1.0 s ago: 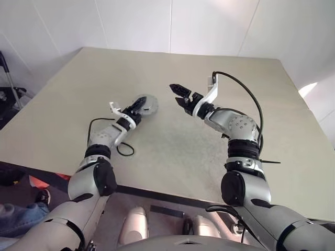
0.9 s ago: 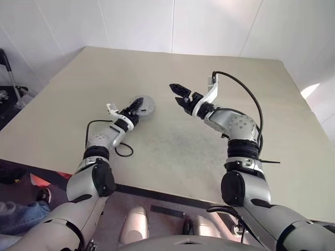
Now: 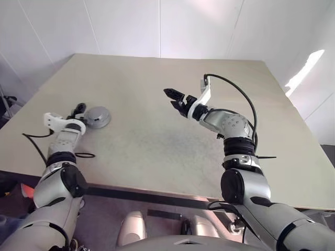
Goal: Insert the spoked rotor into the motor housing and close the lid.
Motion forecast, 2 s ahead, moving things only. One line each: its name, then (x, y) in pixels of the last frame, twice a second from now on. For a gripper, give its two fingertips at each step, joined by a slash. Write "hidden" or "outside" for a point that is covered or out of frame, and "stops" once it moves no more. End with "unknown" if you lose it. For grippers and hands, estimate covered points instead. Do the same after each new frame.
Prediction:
gray round motor housing: (97, 117) (108, 113) (101, 116) stops
left gripper: (84, 103)/(85, 112) (97, 85)/(92, 106) (148, 114)/(161, 122) (150, 118)/(163, 127) (150, 117)/(163, 125)
right gripper: (163, 89)/(170, 101) (169, 102)/(181, 100) (198, 121)/(213, 112) stops

